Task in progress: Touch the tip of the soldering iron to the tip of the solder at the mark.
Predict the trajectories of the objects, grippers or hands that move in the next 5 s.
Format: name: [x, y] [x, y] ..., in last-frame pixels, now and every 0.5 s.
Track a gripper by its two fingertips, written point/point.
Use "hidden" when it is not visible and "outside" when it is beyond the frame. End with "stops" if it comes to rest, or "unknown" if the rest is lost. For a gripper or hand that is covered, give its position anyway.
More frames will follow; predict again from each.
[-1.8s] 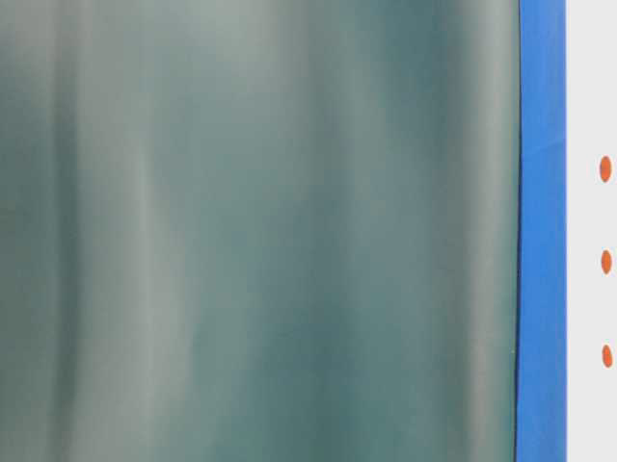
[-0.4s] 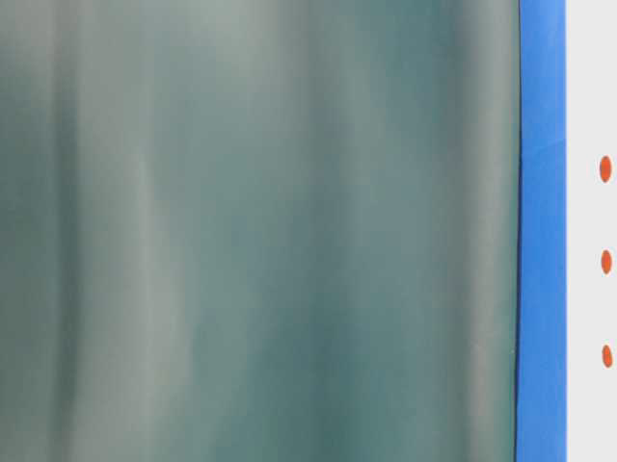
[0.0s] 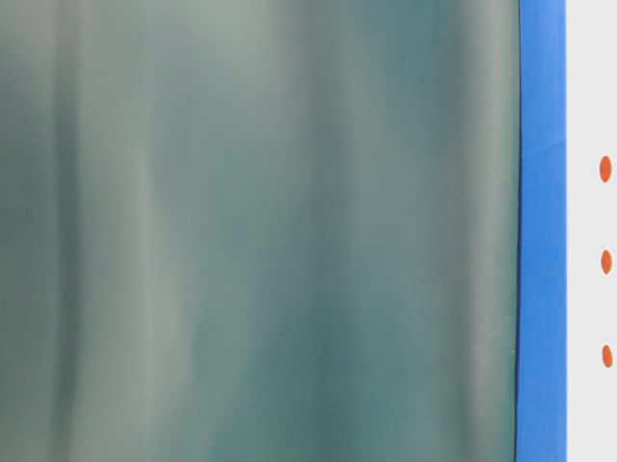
red-handled soldering iron: hidden hidden hidden hidden hidden hidden hidden [507, 100] [509, 103] [508, 106] [516, 117]
yellow solder wire: hidden hidden hidden hidden hidden hidden hidden [544, 362] [562, 392] [598, 402] [613, 406]
left gripper: outside outside outside outside outside outside outside [534, 425]/[529, 415] [548, 460]/[543, 450] outside outside
right gripper: outside outside outside outside outside outside outside [523, 24]/[515, 36] [525, 29]/[518, 41] [525, 46]/[518, 57] [534, 75]/[527, 87]

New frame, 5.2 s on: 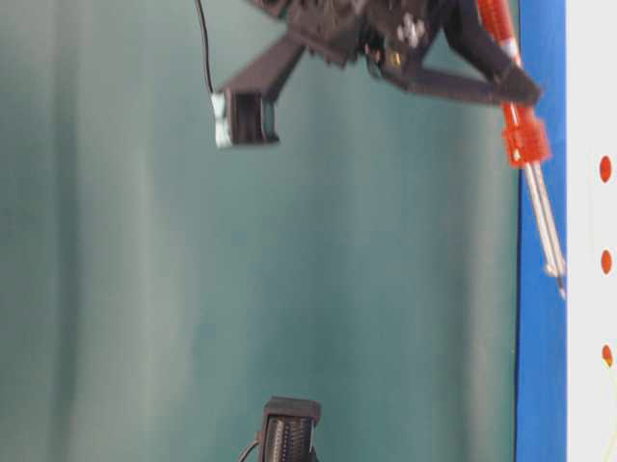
red-handled soldering iron: [523, 124] [535, 185] [543, 190] [543, 190] [543, 190] [543, 190] [543, 190] [543, 190] [543, 190] [537, 173] [521, 131]
yellow solder wire: [613, 406] [613, 406] [613, 408] [613, 404] [613, 404] [613, 404] [613, 404] [579, 415] [545, 426] [524, 429] [525, 422]
right gripper: [541, 91]/[533, 103] [554, 161]/[547, 174] [564, 165]/[557, 177] [564, 165]/[557, 177] [564, 165]/[557, 177] [564, 165]/[557, 177] [564, 165]/[557, 177] [564, 165]/[557, 177] [564, 165]/[557, 177] [555, 141]/[548, 153] [532, 79]/[525, 91]

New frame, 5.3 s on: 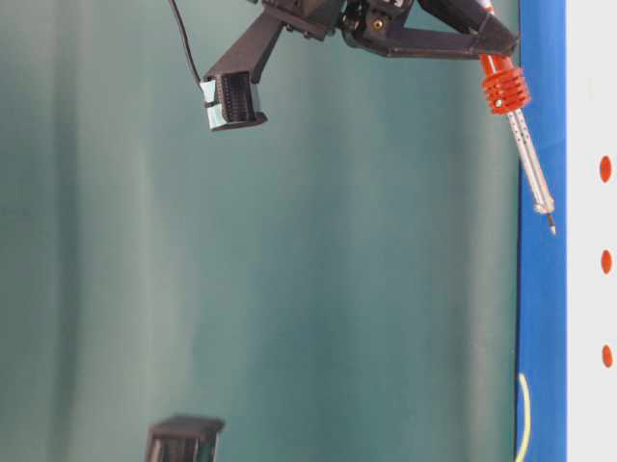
red-handled soldering iron: [511, 104] [514, 103] [519, 102] [528, 103] [545, 104] [555, 108] stops
yellow solder wire: [526, 418] [557, 370] [589, 358] [594, 358] [597, 359] [597, 359] [596, 358] [595, 358] [595, 359] [594, 357] [577, 363]
left gripper: outside [546, 413]/[541, 401] [590, 376]/[585, 364] [596, 375]/[592, 364] [599, 377]/[594, 365] [599, 378]/[594, 365] [598, 376]/[593, 364] [597, 376]/[592, 364] [598, 377]/[593, 365] [597, 375]/[592, 364] [571, 393]/[567, 381]
right gripper: [517, 39]/[510, 52] [520, 38]/[513, 50] [525, 36]/[519, 49] [535, 38]/[529, 51] [556, 47]/[549, 61] [571, 62]/[564, 75] stops

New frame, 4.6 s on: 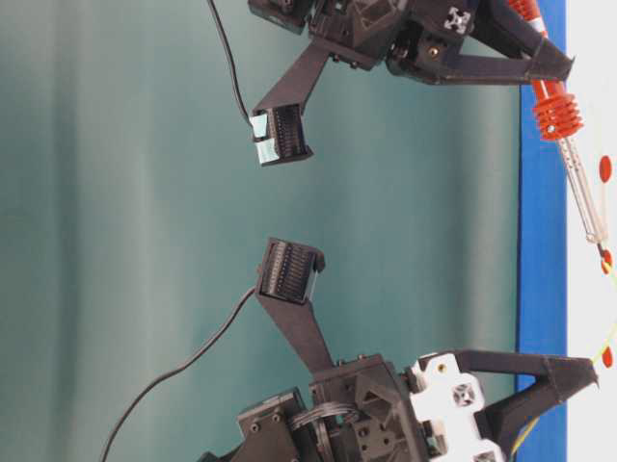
red-handled soldering iron: [556, 109] [556, 109] [556, 109] [542, 91] [518, 62] [517, 56] [523, 55] [539, 52] [564, 56] [569, 60] [569, 60]
yellow solder wire: [594, 356] [571, 365] [548, 374] [528, 374] [511, 369] [492, 329] [517, 318] [525, 315] stops
left gripper: [597, 374]/[592, 363] [563, 399]/[559, 387] [529, 423]/[525, 410] [512, 418]/[508, 405] [506, 394]/[501, 382] [528, 307]/[523, 296] [576, 271]/[571, 259] [589, 262]/[584, 251] [593, 263]/[588, 251] stops

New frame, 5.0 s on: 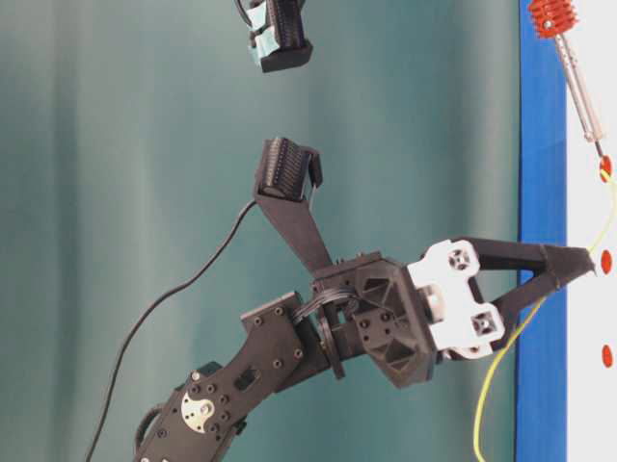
red-handled soldering iron: [569, 60] [569, 60] [569, 60] [569, 60] [569, 60] [569, 60] [565, 61] [518, 60] [442, 67] [475, 72] hidden
yellow solder wire: [527, 317] [527, 317] [527, 317] [527, 317] [527, 317] [510, 330] [500, 353] [500, 381] [495, 389] [562, 360] hidden
left gripper: [594, 264]/[589, 252] [594, 264]/[589, 252] [594, 264]/[589, 252] [594, 264]/[589, 252] [594, 264]/[589, 252] [560, 294]/[554, 283] [496, 394]/[490, 382] [479, 452]/[473, 444] outside outside outside

